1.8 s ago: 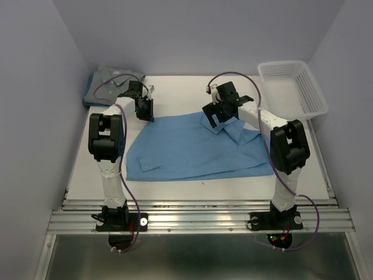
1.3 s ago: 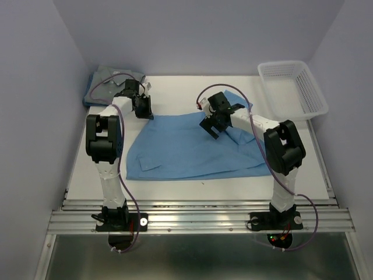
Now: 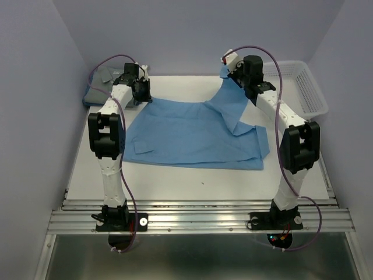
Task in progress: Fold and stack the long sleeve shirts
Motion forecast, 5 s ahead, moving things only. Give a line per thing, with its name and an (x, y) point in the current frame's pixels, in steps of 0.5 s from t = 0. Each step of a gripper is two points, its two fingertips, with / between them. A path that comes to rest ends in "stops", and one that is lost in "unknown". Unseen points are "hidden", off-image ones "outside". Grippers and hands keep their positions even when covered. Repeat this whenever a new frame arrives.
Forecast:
light blue long sleeve shirt: (196, 131) (200, 121) (199, 123) (197, 128) (195, 133) (192, 140) stops
robot's left gripper: (152, 101)/(152, 101) (150, 102)/(150, 102) (149, 101)/(149, 101) (149, 111)/(149, 111) (150, 114)/(150, 114) (147, 133)/(150, 132) (145, 155)/(163, 149) (135, 112)/(152, 103) (140, 116)/(157, 110) (135, 117)/(150, 108) (141, 126)/(156, 119)
robot's right gripper: (237, 74)/(238, 73) (265, 28)/(266, 28) (242, 13)/(243, 12) (209, 63)/(209, 63) (233, 86)/(234, 85) (238, 110)/(239, 110) (253, 125)/(254, 125) (267, 134)/(268, 134) (274, 135)/(275, 135) (277, 135)/(278, 135) (278, 135)/(279, 135)

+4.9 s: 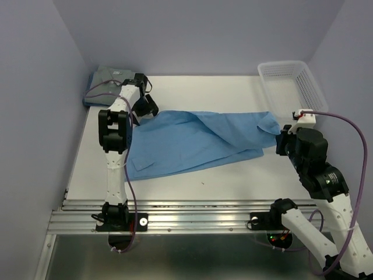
light blue long sleeve shirt: (192, 141) (191, 139) (191, 138) (191, 141) (189, 141) (190, 141) (192, 143) (179, 142) (176, 137) (176, 137) (174, 142)
robot's left gripper: (140, 126)/(155, 118) (146, 122)/(146, 122) (128, 108)/(128, 108) (125, 141)/(140, 131) (119, 113)/(135, 103) (131, 121)/(146, 120) (113, 130)/(113, 130) (98, 119)/(98, 119) (105, 111)/(105, 111) (103, 136)/(103, 136) (103, 149)/(103, 148)
robot's right gripper: (278, 135)/(279, 135) (279, 135)/(280, 135) (279, 135)/(280, 135) (278, 135)/(279, 135) (281, 137)/(282, 137) (282, 137)/(283, 137) (284, 137)/(285, 137) (287, 135)/(288, 136) (257, 99)/(258, 99) (255, 99)/(256, 98) (240, 123)/(241, 123)

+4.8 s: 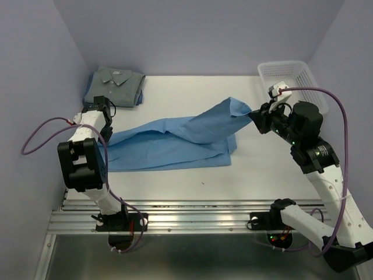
light blue long sleeve shirt: (175, 141) (174, 143) (173, 145) (181, 145) (197, 140) (193, 129) (187, 128) (183, 134) (179, 139) (182, 134) (186, 125)
robot's left gripper: (104, 144)/(104, 144) (103, 149)/(104, 148) (110, 152)/(111, 151) (125, 147)/(125, 147) (146, 147)/(146, 147) (127, 109)/(127, 109) (126, 116)/(126, 116) (119, 121)/(119, 121) (118, 121)/(118, 121) (118, 121)/(118, 121) (120, 118)/(120, 118)
robot's right gripper: (249, 112)/(249, 112) (232, 137)/(232, 137) (223, 143)/(223, 142) (242, 141)/(243, 142) (261, 122)/(261, 123) (260, 67)/(261, 66) (247, 63)/(248, 63) (241, 95)/(241, 95) (215, 143)/(215, 142) (212, 77)/(213, 76) (222, 35)/(223, 34)

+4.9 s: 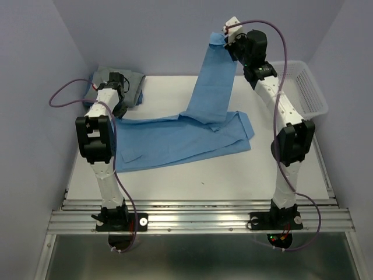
light blue long sleeve shirt: (186, 125) (185, 126) (183, 126) (183, 128) (182, 134) (182, 138) (181, 141) (180, 143) (179, 143) (180, 144) (182, 145)
robot's left gripper: (120, 118)/(120, 118) (122, 119)/(122, 119) (123, 121)/(123, 121) (123, 124)/(123, 124) (124, 131)/(124, 131) (126, 149)/(126, 149) (122, 149)/(123, 148) (114, 156)/(130, 144) (128, 147)/(142, 136) (123, 155)/(138, 144) (124, 157)/(139, 146)
robot's right gripper: (227, 42)/(227, 42) (205, 25)/(206, 24) (200, 47)/(200, 47) (204, 75)/(205, 74) (236, 76)/(237, 75) (255, 106)/(256, 106) (262, 115)/(263, 115) (264, 123)/(265, 123) (246, 119)/(246, 118) (242, 153)/(243, 152) (243, 164)/(244, 165)

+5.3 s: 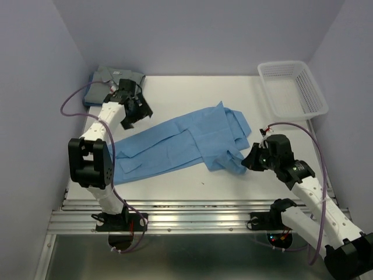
robot's left gripper: (135, 126)/(151, 117) (226, 114)/(239, 113) (228, 121)/(238, 117) (240, 122)/(250, 118) (173, 74)/(188, 69) (122, 143)/(138, 132) (125, 138)/(142, 129) (124, 140)/(141, 131) (125, 145)/(142, 136) (130, 156)/(145, 146) (151, 155)/(166, 148)
robot's right gripper: (240, 162)/(241, 162) (238, 162)/(239, 162) (241, 158)/(242, 158) (250, 145)/(250, 145) (230, 106)/(230, 105) (189, 103)/(189, 102) (150, 132)/(149, 131) (138, 143)/(137, 142) (133, 142)/(132, 123) (179, 101)/(195, 94) (191, 109)/(207, 106)

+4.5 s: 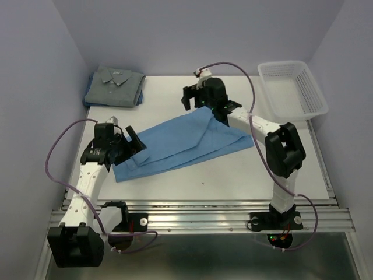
light blue long sleeve shirt: (182, 142) (185, 142) (187, 142) (189, 142) (190, 143) (191, 143) (194, 142) (194, 142) (187, 141) (184, 142) (194, 144)
robot's left gripper: (130, 156)/(146, 146) (151, 156)/(166, 148) (128, 155)/(143, 143) (105, 140)/(118, 126) (161, 136)/(177, 128) (146, 144)/(162, 137) (99, 154)/(113, 141) (131, 128)/(147, 117) (146, 140)/(161, 132) (165, 174)/(181, 166) (201, 180)/(217, 175)
robot's right gripper: (179, 101)/(195, 94) (191, 109)/(207, 106) (207, 114)/(223, 113) (209, 117)/(225, 116) (209, 118)/(225, 117) (211, 118)/(227, 117) (214, 118)/(231, 117) (217, 124)/(233, 122) (224, 148)/(241, 151) (205, 105)/(218, 104) (197, 97)/(208, 97)

